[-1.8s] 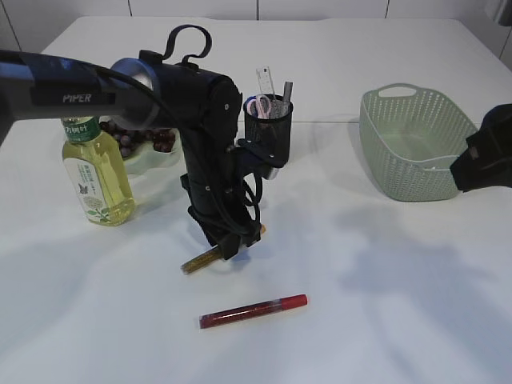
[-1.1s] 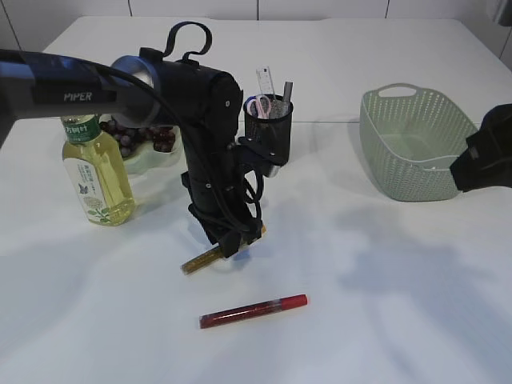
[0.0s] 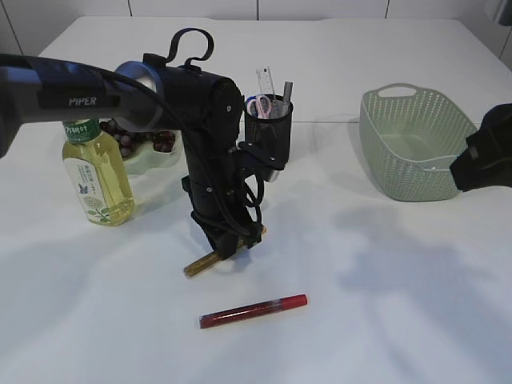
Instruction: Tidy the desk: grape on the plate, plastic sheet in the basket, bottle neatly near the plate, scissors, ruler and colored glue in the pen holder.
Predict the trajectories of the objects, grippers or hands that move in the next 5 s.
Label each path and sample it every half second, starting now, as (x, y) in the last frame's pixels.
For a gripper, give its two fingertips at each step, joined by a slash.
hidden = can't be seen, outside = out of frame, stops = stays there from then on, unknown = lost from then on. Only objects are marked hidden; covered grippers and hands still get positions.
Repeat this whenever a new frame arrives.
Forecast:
gold glitter glue tube: (225, 251) (228, 258) (234, 257) (237, 242) (232, 214) (228, 193) (240, 138) (255, 77) (268, 52) (271, 71) (273, 84)
robot's left gripper: (225, 249)/(230, 254) (228, 255)/(232, 259) (233, 258)/(238, 262) (235, 244)/(241, 247) (242, 210)/(248, 213) (224, 208)/(230, 210) (254, 95)/(261, 96) (260, 44)/(266, 44) (273, 62)/(279, 63) (278, 73)/(284, 74) (271, 73)/(278, 74)
robot's right gripper: (460, 178)/(498, 168) (460, 178)/(498, 168) (460, 178)/(498, 168) (460, 177)/(497, 167) (460, 177)/(497, 167) (460, 176)/(497, 166) (461, 173)/(498, 163) (460, 163)/(497, 152) (460, 155)/(497, 143) (461, 151)/(498, 139) (462, 149)/(499, 137)

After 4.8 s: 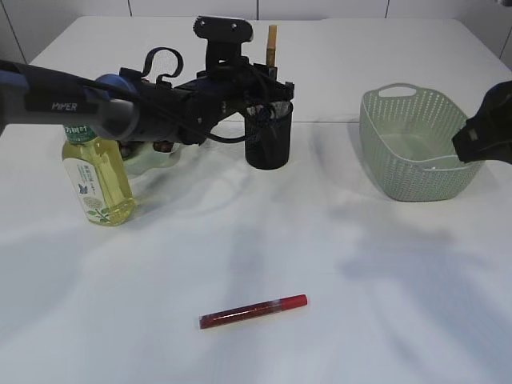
gold glitter glue tube: (270, 74) (276, 95) (282, 116) (283, 122) stops
robot's left gripper: (275, 73)/(281, 74) (269, 76)/(279, 77) (264, 87)/(279, 89) (219, 122)/(234, 127) (249, 205)/(260, 219) (230, 279)/(237, 298) (248, 290)/(255, 308) (248, 308)/(255, 327) (249, 310)/(256, 328) (251, 309)/(258, 327) (253, 307)/(260, 325)
robot's right gripper: (462, 149)/(499, 137) (462, 149)/(499, 136) (461, 147)/(498, 135) (455, 147)/(493, 138) (492, 234)/outside (499, 252)/outside stops

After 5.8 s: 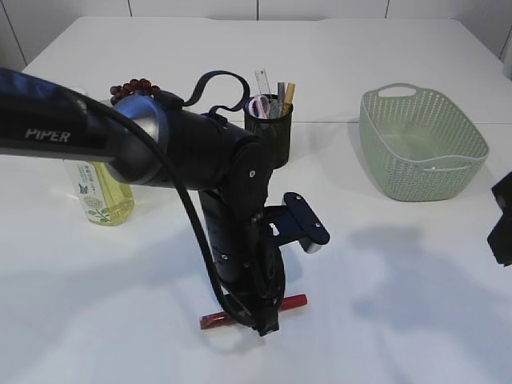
red glitter glue tube: (254, 311) (255, 312) (257, 313) (258, 294) (255, 195) (252, 96) (256, 48) (268, 50) (268, 56) (271, 64) hidden
robot's left gripper: (252, 305)/(259, 322) (255, 309)/(261, 325) (257, 315)/(259, 319) (257, 303)/(260, 307) (252, 272)/(256, 273) (260, 101)/(264, 102) (267, 52)/(271, 52) (272, 46)/(276, 46) (278, 62)/(283, 63) (280, 65)/(286, 65) (279, 65)/(287, 65)
robot's right gripper: (501, 252)/outside (501, 252)/outside (502, 252)/outside (502, 252)/outside (502, 252)/outside (500, 245)/outside (493, 213)/outside (492, 186)/outside (483, 178)/outside stops

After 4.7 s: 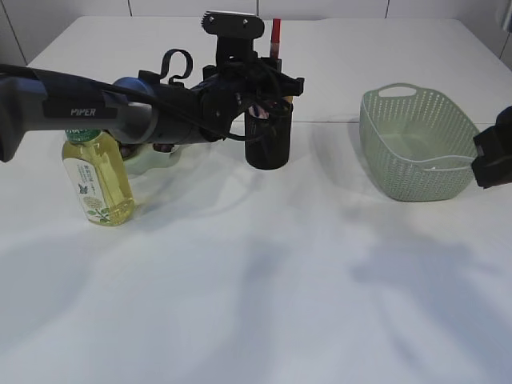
red glitter glue tube: (273, 67) hidden hidden (273, 118) stops
robot's left gripper: (280, 65)/(286, 65) (279, 64)/(287, 65) (276, 65)/(292, 67) (272, 58)/(289, 60) (156, 44)/(175, 50) (77, 33)/(120, 46) outside outside stops
robot's right gripper: (482, 175)/outside (482, 174)/outside (484, 174)/outside (487, 175)/outside (510, 165)/outside outside outside outside outside stops

